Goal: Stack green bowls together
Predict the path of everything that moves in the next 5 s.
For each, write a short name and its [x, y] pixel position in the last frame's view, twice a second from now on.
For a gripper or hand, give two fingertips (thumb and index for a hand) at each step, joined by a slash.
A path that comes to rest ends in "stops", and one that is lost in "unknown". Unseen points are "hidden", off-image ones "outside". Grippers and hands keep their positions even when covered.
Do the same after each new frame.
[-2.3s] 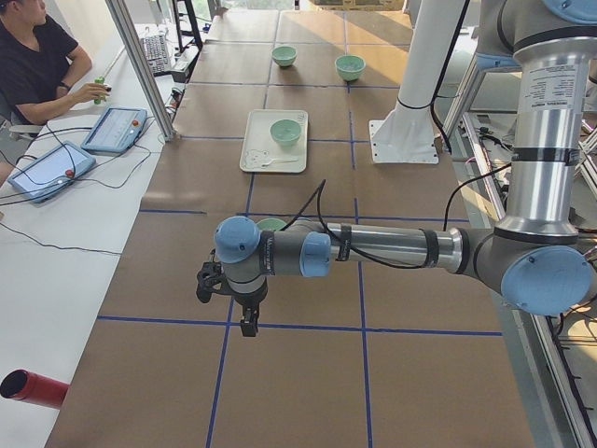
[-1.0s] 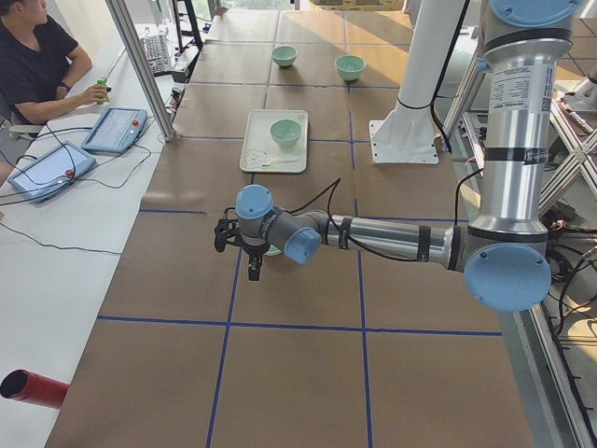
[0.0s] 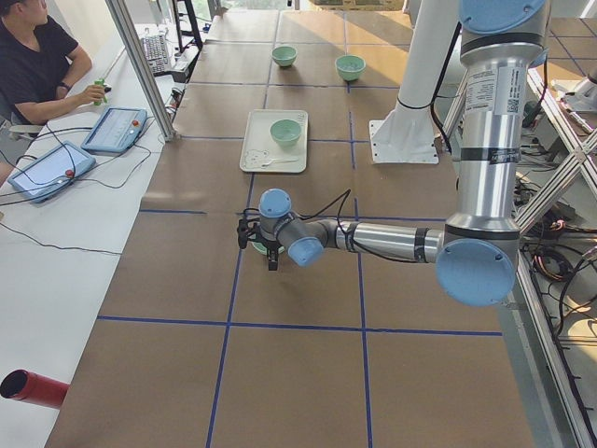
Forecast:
green bowl: [271, 236] [271, 236] [270, 229] [267, 204] [263, 184] [258, 177] [253, 169] [253, 154] [259, 137] [270, 130] [281, 123]
green bowl: [284, 56] [284, 56] [284, 56] [284, 56] [284, 56] [284, 57] [284, 58] [280, 55] [275, 51] [270, 47] [266, 43]
robot's left gripper: [272, 267]/[272, 244] [274, 263]/[274, 248] [275, 251]/[275, 250] [279, 226]/[279, 224] [267, 204]/[267, 203] [262, 196]/[262, 195] [260, 191]/[260, 190] [255, 170]/[255, 169] [266, 147]/[266, 146] [281, 135]/[281, 134] [287, 135]/[287, 134]
robot's right gripper: [290, 8]/[290, 2] [288, 18]/[288, 12] [288, 29]/[289, 23] [287, 38]/[288, 31] [286, 48]/[286, 41] [285, 54]/[286, 47] [284, 55]/[284, 52] [282, 54]/[282, 54] [274, 47]/[274, 46] [269, 43]/[269, 43] [268, 42]/[268, 42]

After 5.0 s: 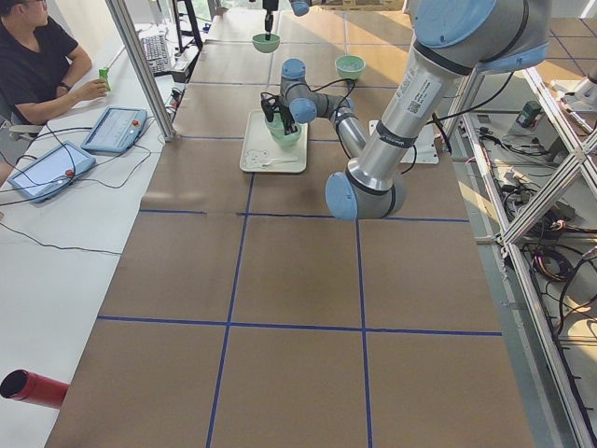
green bowl: [266, 43] [266, 43] [266, 43] [265, 50] [263, 66] [270, 84] [279, 101] hidden hidden hidden [285, 124]
robot's left gripper: [287, 135]/[286, 134] [289, 135]/[289, 134] [290, 139]/[288, 134] [287, 142]/[281, 126] [272, 144]/[269, 126] [253, 154]/[253, 136] [237, 169]/[241, 150] [233, 180]/[239, 160] [233, 180]/[239, 161] [233, 181]/[239, 162] [227, 187]/[235, 167]
robot's right gripper: [268, 42]/[268, 42] [268, 41]/[268, 41] [268, 41]/[268, 41] [266, 43]/[266, 42] [265, 61]/[265, 61] [269, 83]/[269, 83] [277, 104]/[277, 104] [283, 112]/[284, 112] [284, 114]/[284, 112] [279, 113]/[281, 106] [275, 89]/[277, 80]

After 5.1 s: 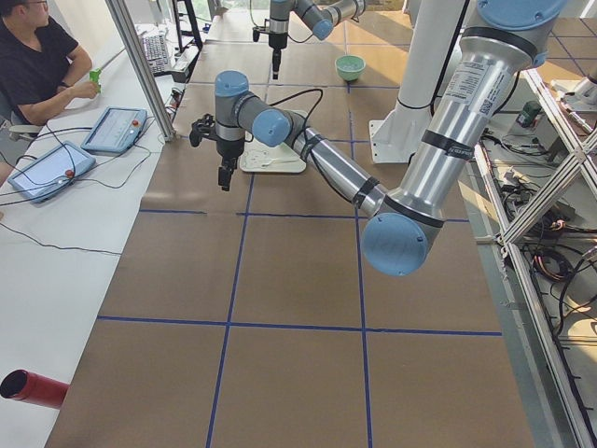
hand on the right: [93, 81]/[100, 86] [92, 80]/[99, 85] [91, 79]/[98, 85] [92, 79]/[100, 85] [94, 80]/[103, 86] [97, 81]/[105, 86] [95, 79]/[102, 83] [94, 75]/[100, 78] [99, 65]/[106, 70] stops
robot's left gripper: [226, 190]/[234, 170] [219, 223]/[230, 199] [219, 274]/[232, 246] [233, 311]/[244, 279] [250, 324]/[257, 290] stops
robot's right gripper: [275, 82]/[276, 73] [275, 51]/[273, 43] [284, 25]/[281, 17] [295, 14]/[291, 7] [295, 11]/[293, 5] stops

